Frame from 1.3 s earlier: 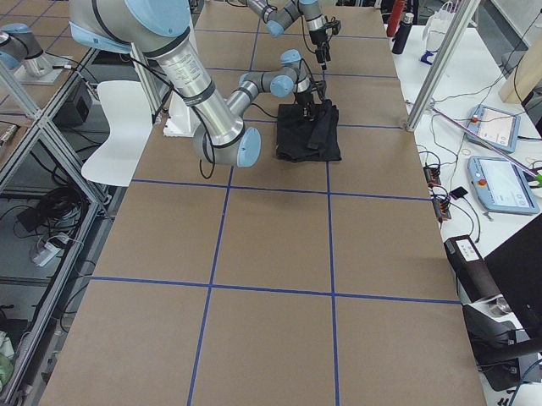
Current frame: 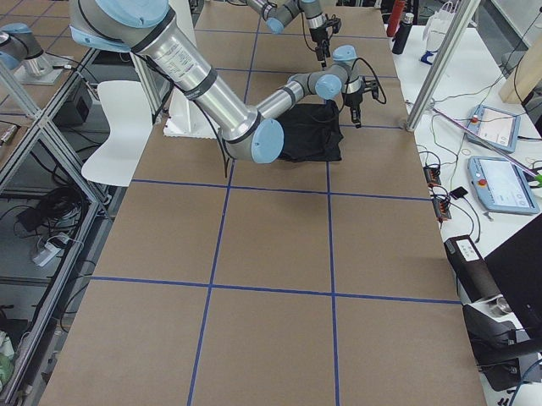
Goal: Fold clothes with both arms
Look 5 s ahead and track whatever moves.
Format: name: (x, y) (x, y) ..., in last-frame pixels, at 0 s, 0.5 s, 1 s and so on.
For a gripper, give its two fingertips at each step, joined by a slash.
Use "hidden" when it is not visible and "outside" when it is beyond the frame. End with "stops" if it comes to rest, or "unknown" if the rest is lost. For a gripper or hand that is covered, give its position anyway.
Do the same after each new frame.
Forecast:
robot's left gripper: (328, 59)/(324, 68) (328, 38)/(323, 47) (324, 16)/(322, 26) outside/(315, 2) outside outside outside outside stops
robot's right gripper: (359, 125)/(359, 125) (352, 167)/(355, 175) (332, 223)/(341, 246) (304, 266)/(305, 295) (296, 265)/(294, 296) (293, 264)/(292, 294) stops

